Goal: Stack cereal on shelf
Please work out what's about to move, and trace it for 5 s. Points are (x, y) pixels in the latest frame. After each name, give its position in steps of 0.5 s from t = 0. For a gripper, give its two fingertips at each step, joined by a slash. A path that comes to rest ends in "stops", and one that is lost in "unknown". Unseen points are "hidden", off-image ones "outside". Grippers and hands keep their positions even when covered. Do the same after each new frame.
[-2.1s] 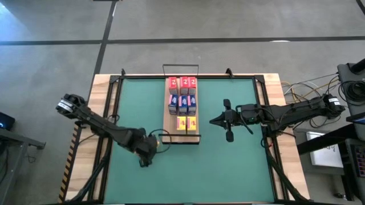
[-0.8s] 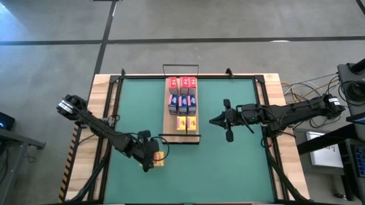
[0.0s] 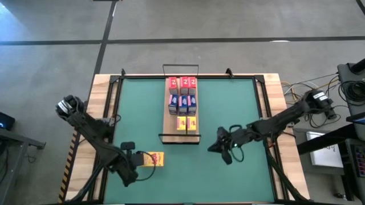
yellow cereal box: (152, 159) (156, 159) (160, 160) (165, 160) (167, 160) (170, 160) (173, 159) (171, 160) (172, 159) stops
robot's left gripper: (137, 165)/(137, 165) (135, 158)/(135, 158) (145, 159)/(145, 159) (153, 163)/(153, 163) (160, 165)/(160, 165) (166, 168)/(166, 168) (164, 167)/(164, 167) (163, 168)/(163, 168) (161, 171)/(161, 171) (164, 172)/(164, 172) (165, 164)/(165, 164)
robot's right gripper: (208, 149)/(208, 149) (202, 167)/(202, 167) (201, 169)/(201, 169) (197, 163)/(197, 163) (192, 161)/(196, 156) (191, 161)/(195, 156) (186, 162)/(190, 156) (185, 161)/(189, 156) (182, 160)/(187, 154) (178, 161)/(182, 154) (178, 161)/(183, 153)

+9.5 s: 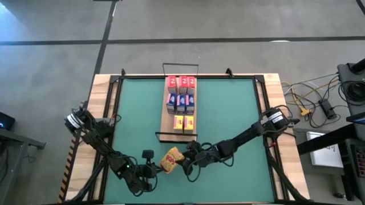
yellow cereal box: (172, 160) (172, 160) (172, 160) (172, 161) (173, 163) (173, 165) (174, 165) (175, 166) (176, 168) (183, 159) (184, 137)
robot's left gripper: (163, 170)/(163, 170) (164, 170)/(164, 170) (165, 170)/(165, 170) (166, 171)/(166, 171) (167, 158)/(167, 166) (166, 154)/(167, 166) (166, 155)/(167, 165) (163, 152)/(165, 163) (160, 145)/(162, 156) (149, 134)/(152, 144) (149, 133)/(152, 143)
robot's right gripper: (176, 161)/(179, 155) (176, 161)/(179, 156) (176, 161)/(179, 156) (177, 163)/(179, 157) (177, 165)/(178, 159) (177, 167)/(178, 160) (177, 167)/(178, 160) (177, 167)/(178, 160) (179, 169)/(179, 162) (187, 165)/(186, 157) (188, 140)/(190, 132)

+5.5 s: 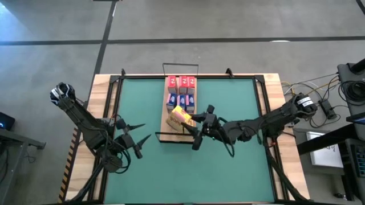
yellow cereal box: (179, 118) (169, 113) (168, 114) (167, 117) (167, 120) (167, 120) (167, 120) (167, 121) (168, 124) (169, 127) (168, 128)
robot's left gripper: (146, 125)/(151, 134) (144, 122)/(149, 132) (144, 122)/(149, 132) (143, 122)/(149, 131) (144, 119)/(150, 128) (147, 118)/(152, 126) (148, 116)/(153, 124) (149, 116)/(154, 124) (149, 115)/(154, 123) (152, 116)/(156, 123) (152, 116)/(157, 123)
robot's right gripper: (183, 122)/(186, 115) (169, 117)/(174, 111) (165, 117)/(171, 112) (165, 120)/(170, 115) (164, 122)/(169, 117) (165, 123)/(170, 118) (165, 123)/(170, 118) (165, 123)/(170, 118) (164, 123)/(170, 118) stops

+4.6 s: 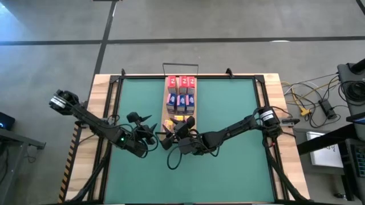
robot's left gripper: (152, 116)/(157, 123) (152, 116)/(157, 123) (156, 119)/(160, 127) (155, 120)/(158, 129) (154, 122)/(158, 130) (153, 129)/(155, 139) (156, 148)/(157, 159) (162, 154)/(163, 165) (167, 155)/(167, 164) (168, 157)/(168, 157) (164, 141)/(164, 141)
robot's right gripper: (164, 123)/(170, 118) (163, 126)/(169, 120) (169, 133)/(174, 125) (188, 142)/(192, 134) (201, 147)/(205, 138) (208, 152)/(210, 144) (208, 147)/(210, 140) (209, 147)/(209, 140) (205, 139)/(204, 136) (202, 132)/(202, 131) (202, 132)/(202, 131)

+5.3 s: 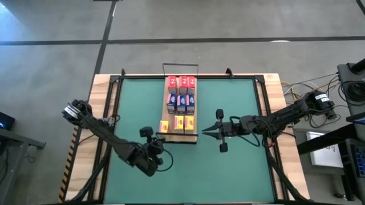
robot's left gripper: (165, 139)/(165, 139) (167, 137)/(167, 137) (167, 144)/(167, 144) (155, 124)/(155, 124) (156, 127)/(156, 127) (159, 126)/(159, 126) (162, 126)/(162, 126) (162, 125)/(162, 125) (159, 123)/(159, 123) (157, 128)/(157, 128) (164, 146)/(164, 146)
robot's right gripper: (202, 132)/(202, 131) (202, 132)/(202, 132) (202, 133)/(202, 132) (201, 130)/(201, 129) (202, 122)/(201, 122) (204, 117)/(204, 117) stops

